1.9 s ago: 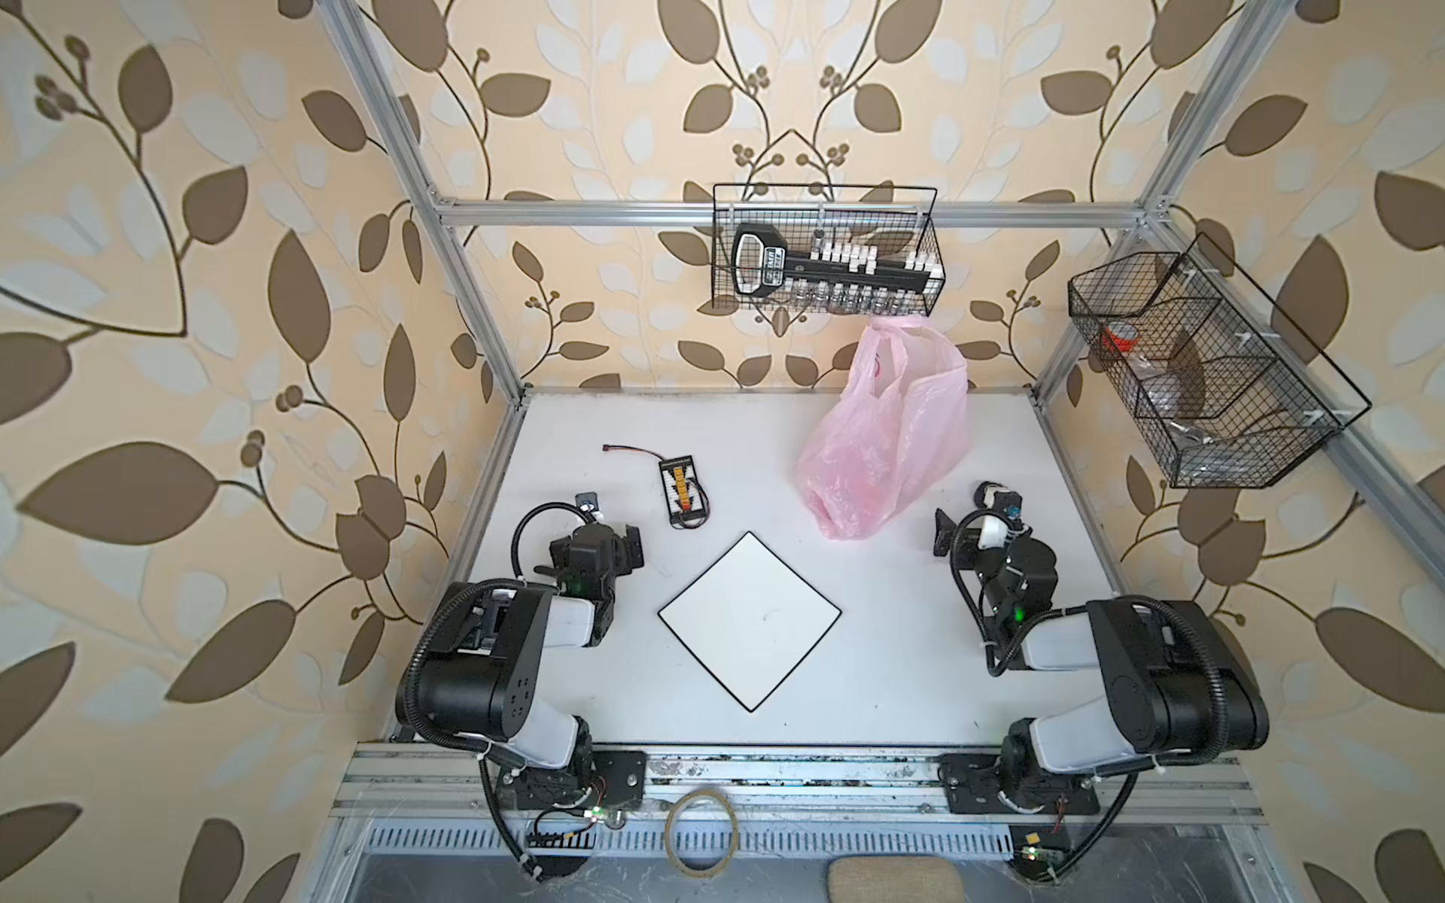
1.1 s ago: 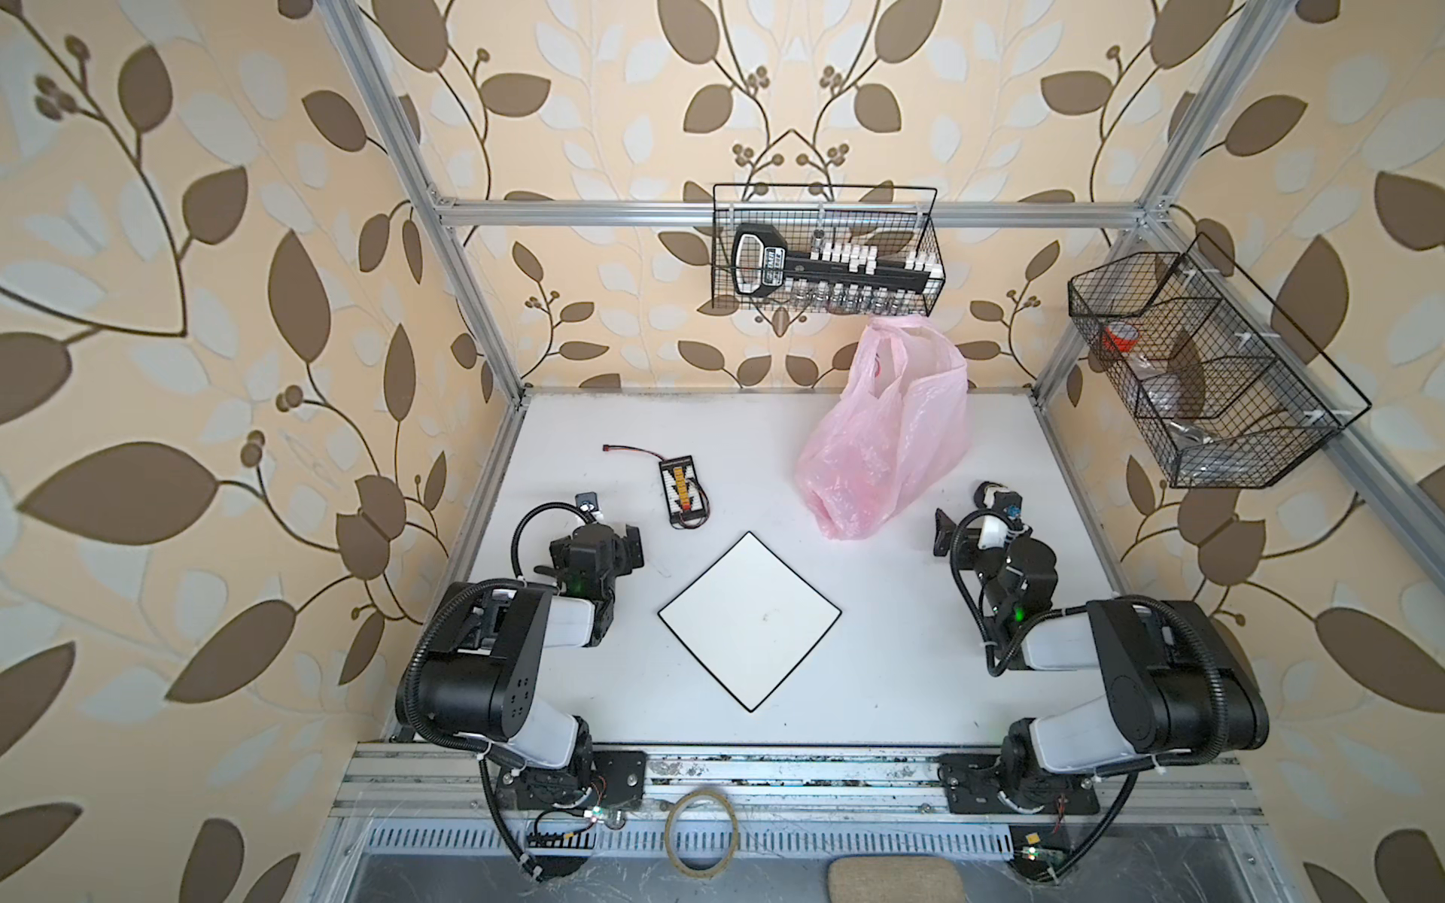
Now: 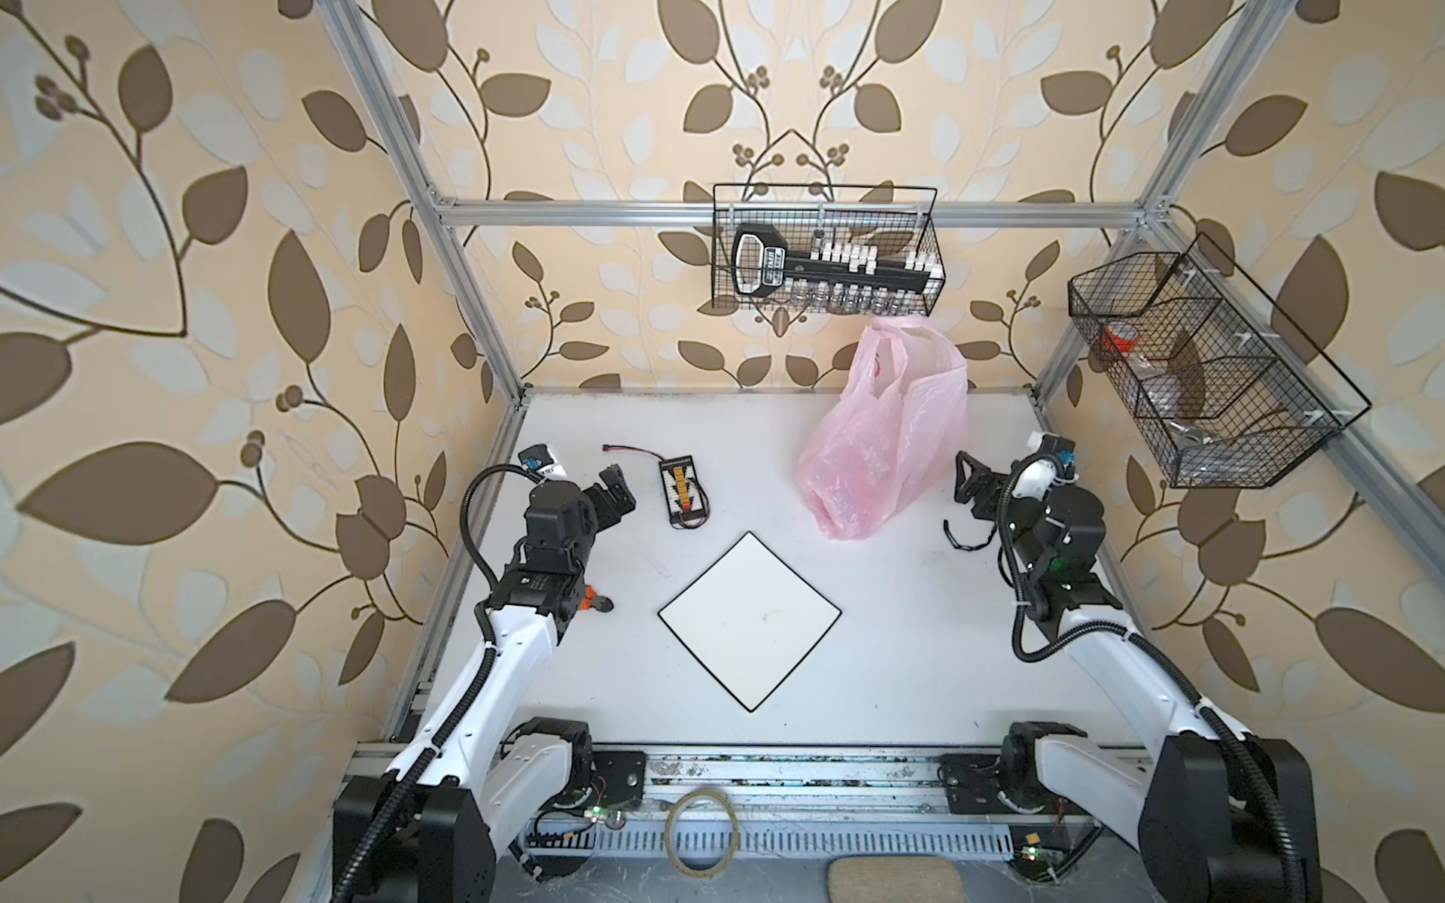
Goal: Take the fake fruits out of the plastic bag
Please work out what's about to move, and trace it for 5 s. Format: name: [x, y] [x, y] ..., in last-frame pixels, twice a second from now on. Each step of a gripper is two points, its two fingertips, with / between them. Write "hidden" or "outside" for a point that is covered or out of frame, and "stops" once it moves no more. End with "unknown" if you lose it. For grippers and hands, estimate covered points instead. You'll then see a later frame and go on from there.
pink plastic bag: [885, 433] [885, 433] [885, 433] [885, 433] [885, 433] [892, 438] [884, 450] [874, 461] stops
robot's left gripper: [564, 495]/[617, 469] [666, 501]/[714, 491] [785, 415]/[834, 433] [835, 392]/[878, 413] [863, 387]/[882, 396] [867, 421]/[869, 423] [845, 434]/[845, 436] [845, 440]/[845, 442] [844, 425]/[844, 458] [788, 391]/[816, 435] [760, 511]/[793, 504]
robot's right gripper: [960, 455]/[1011, 464] [900, 413]/[941, 408] [928, 461]/[979, 462] [927, 499]/[969, 505] [935, 501]/[979, 507] [941, 488]/[990, 497] [915, 424]/[964, 407] [868, 396]/[899, 366] [868, 384]/[870, 383] [883, 390]/[885, 388] [885, 376]/[886, 376]

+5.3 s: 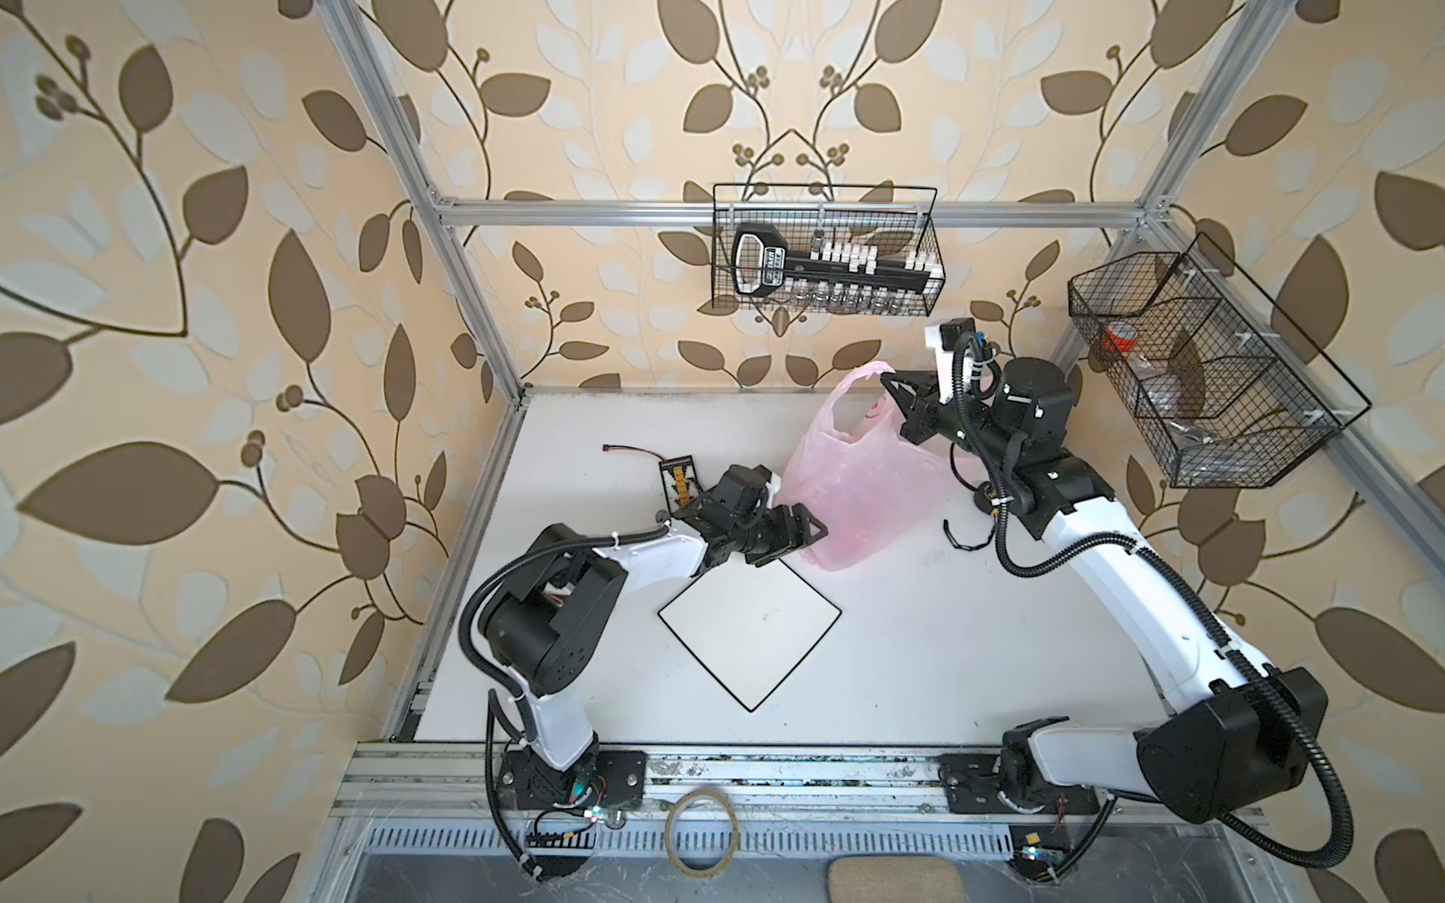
pink plastic bag: [869, 470] [882, 446] [867, 453] [837, 478] [844, 473] [863, 476] [863, 476] [859, 480] [854, 489] stops
robot's left gripper: [791, 545]/[824, 530] [825, 515]/[827, 514] [795, 475]/[800, 473] [709, 493]/[748, 482] [715, 521]/[749, 488] [738, 531]/[758, 493] [757, 518]/[764, 499] [764, 508]/[765, 506] [770, 521]/[772, 520] [767, 536]/[769, 536] [770, 533]/[772, 534]
robot's right gripper: [883, 376]/[884, 375] [893, 377]/[894, 377] [830, 439]/[832, 437] [790, 450]/[791, 449] [769, 491]/[770, 489] [764, 511]/[765, 509] [763, 519]/[764, 517] [769, 548]/[776, 520] [842, 540]/[861, 522] [834, 526]/[841, 513] [863, 526]/[868, 516]

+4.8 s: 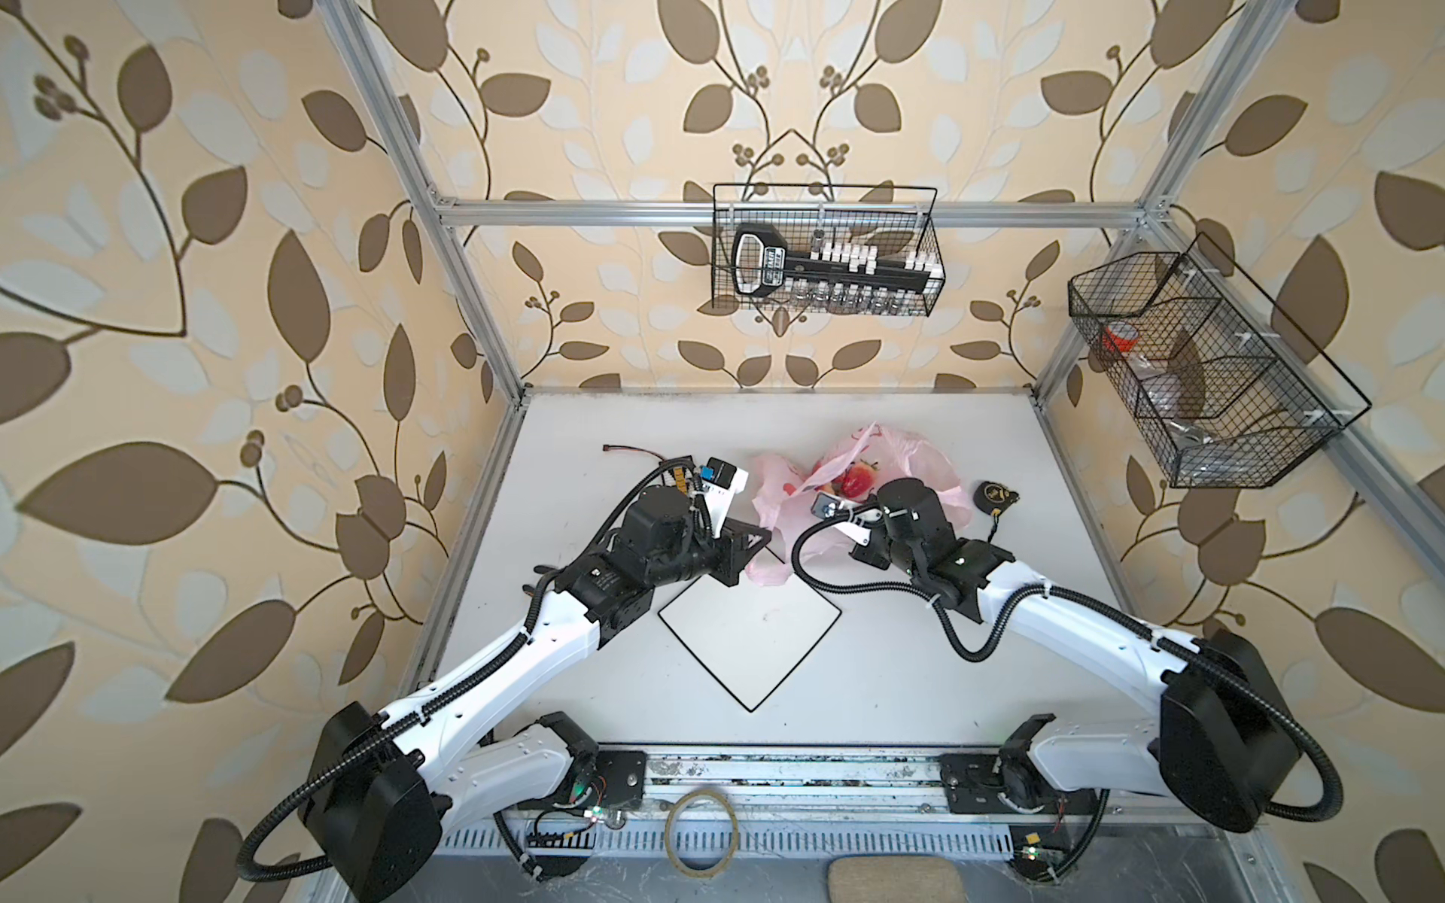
fake strawberry with green leaves: [853, 481] [852, 483] [849, 488] hidden hidden hidden hidden [851, 483] [846, 483] [841, 489] [816, 524]
robot's left gripper: [768, 535]/[770, 536] [768, 538]/[769, 539] [780, 547]/[781, 548] [795, 576]/[796, 577] [805, 610]/[806, 612] [800, 605]/[801, 607] [795, 598]/[797, 600] [791, 578]/[792, 579] [793, 564]/[795, 565] [783, 546]/[785, 546] [771, 525]/[773, 526]
robot's right gripper: [848, 516]/[852, 506] [872, 551]/[877, 540] [862, 526]/[877, 519] [847, 487]/[875, 495] [848, 473]/[877, 485] [834, 470]/[863, 478] [837, 475]/[859, 480] [842, 462]/[863, 468] [835, 470]/[853, 473] [831, 475]/[846, 471] [797, 549]/[807, 525]

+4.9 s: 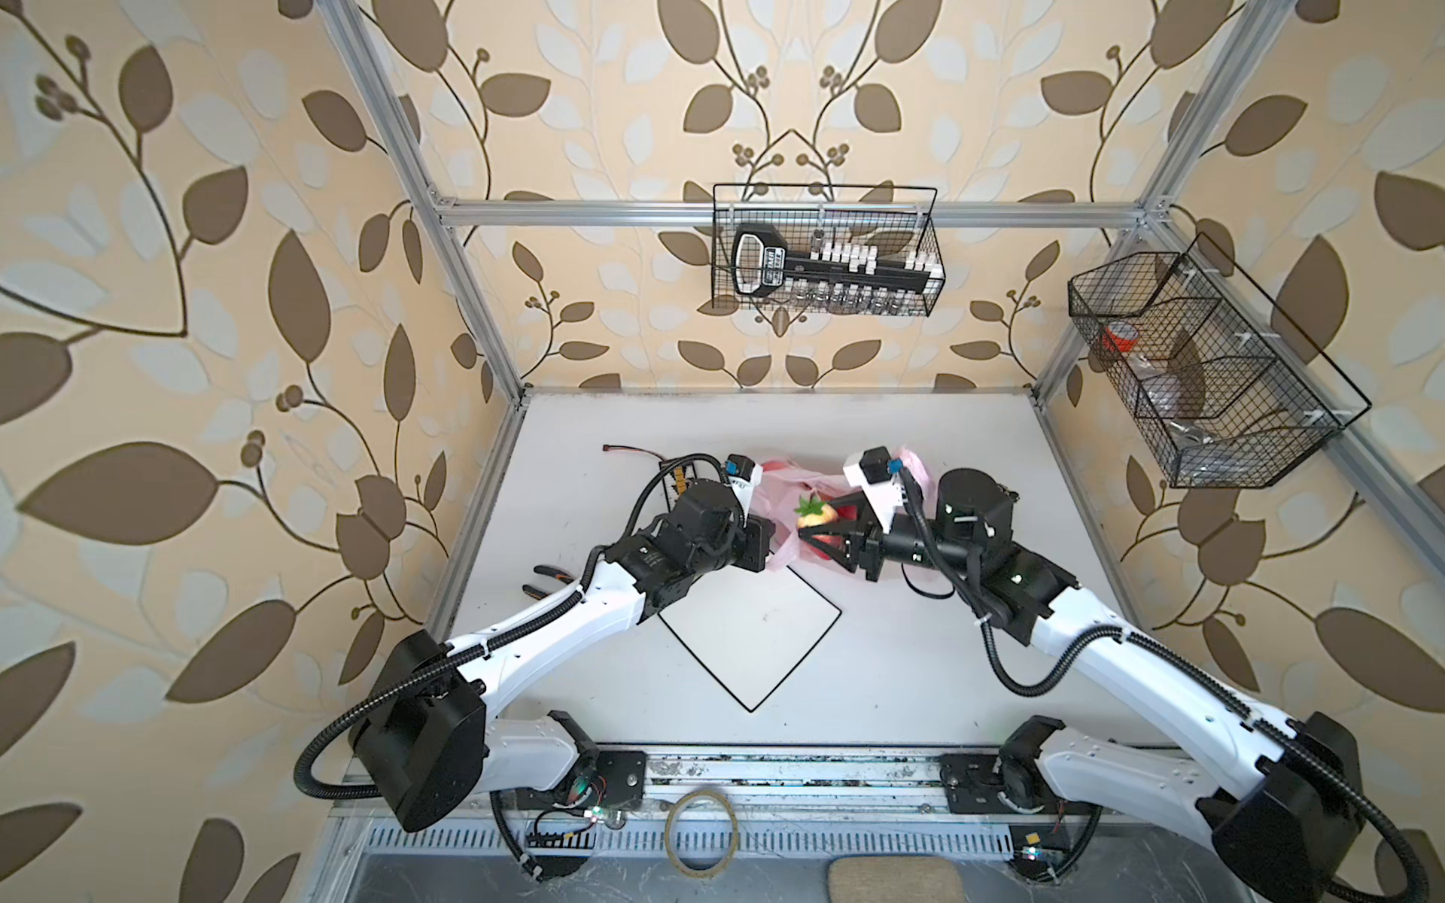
pink plastic bag: [835, 506] [844, 533] [869, 531] [871, 526] [876, 524] [876, 519] [879, 519] stops
fake strawberry with green leaves: [817, 515] [806, 585] [779, 619] [777, 632] stops
robot's left gripper: [772, 528]/[774, 528] [772, 527]/[774, 527] [772, 532]/[774, 533] [773, 532]/[775, 533] [780, 527]/[782, 527] [772, 526]/[774, 527] [771, 535]/[773, 536] [770, 541]/[795, 549] [762, 566]/[805, 568] [751, 595]/[797, 591] [791, 583]/[793, 583]
robot's right gripper: [801, 531]/[812, 510] [790, 601]/[800, 575] [767, 633]/[775, 608] [760, 647]/[769, 618] [764, 646]/[775, 606] [794, 595]/[810, 555] [853, 547]/[878, 544] [874, 559]/[892, 563] [865, 564]/[880, 566] [864, 566]/[879, 567] [877, 563]/[886, 564]

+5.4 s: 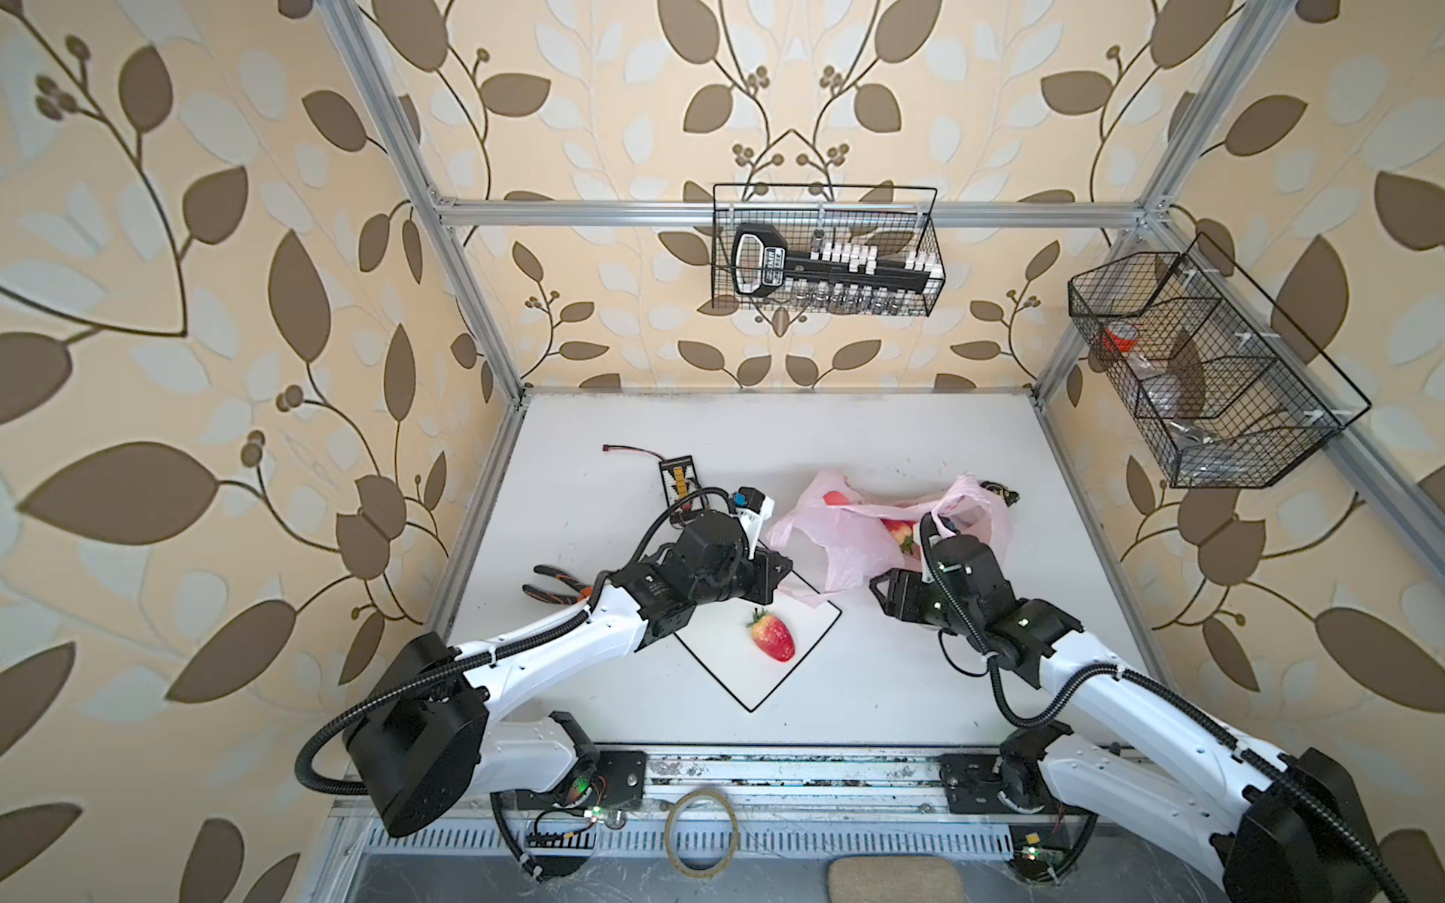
pink plastic bag: [887, 535] [884, 538] [882, 535] [881, 534] [882, 544] [881, 542] [877, 532] [871, 522] [865, 515] stops
red fake strawberry: [901, 535] [893, 532] [888, 527] [885, 526] [883, 538] [880, 532] [873, 517] [864, 507] [858, 501] [863, 496] [871, 494]
robot's left gripper: [788, 564]/[790, 564] [771, 582]/[773, 583] [770, 583]/[772, 583] [773, 584]/[775, 585] [764, 586]/[766, 587] [760, 585]/[762, 586] [760, 585]/[762, 586] [760, 587]/[762, 588] [760, 588]/[763, 589] [758, 586]/[760, 587] [756, 571]/[758, 572]
robot's right gripper: [872, 584]/[904, 589] [873, 553]/[903, 556] [888, 540]/[903, 543] [887, 523]/[901, 531] [870, 549]/[910, 566] [885, 526]/[924, 542] [875, 516]/[911, 533] [862, 503]/[898, 520] [851, 499]/[881, 515] [859, 498]/[877, 507] [883, 483]/[902, 491]

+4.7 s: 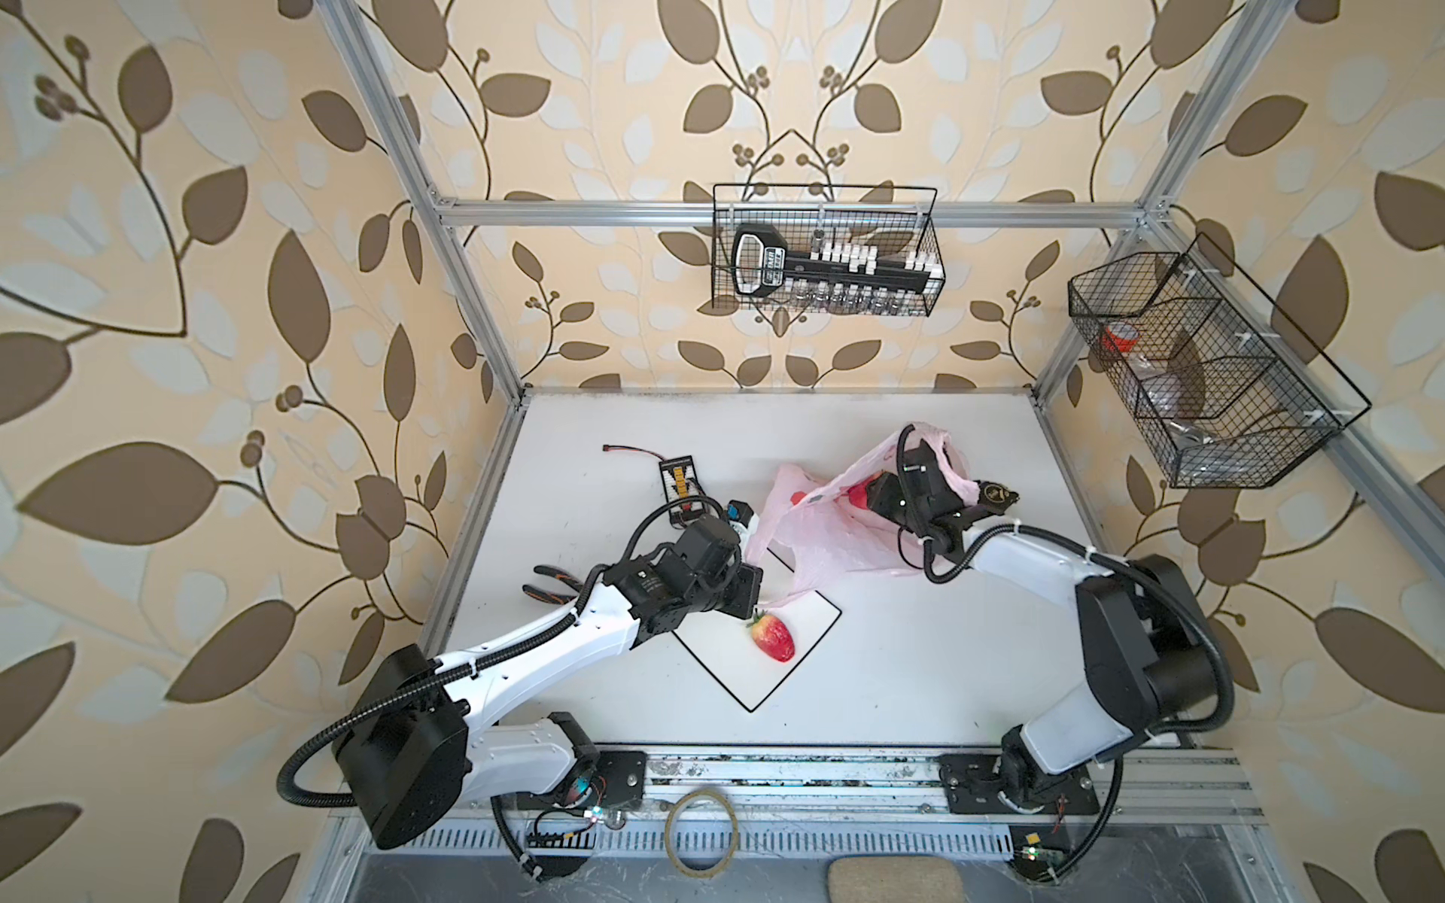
red fake strawberry: [865, 494] [876, 494] [867, 508] [843, 557] [819, 606] [811, 612] stops
robot's left gripper: [755, 581]/[757, 581] [755, 568]/[757, 568] [758, 551]/[760, 552] [752, 546]/[754, 546] [753, 546]/[755, 547] [754, 544]/[756, 544] [754, 543]/[756, 543] [755, 543]/[757, 543] [760, 544]/[762, 545] [762, 546]/[764, 547] [757, 563]/[759, 563]
robot's right gripper: [870, 487]/[889, 496] [885, 486]/[904, 492] [868, 499]/[885, 500] [801, 594]/[813, 581] [811, 604]/[830, 594] [803, 607]/[829, 595] [808, 595]/[842, 580] [812, 573]/[837, 559] [863, 530]/[885, 528] [880, 531]/[900, 532] [849, 552]/[868, 541]

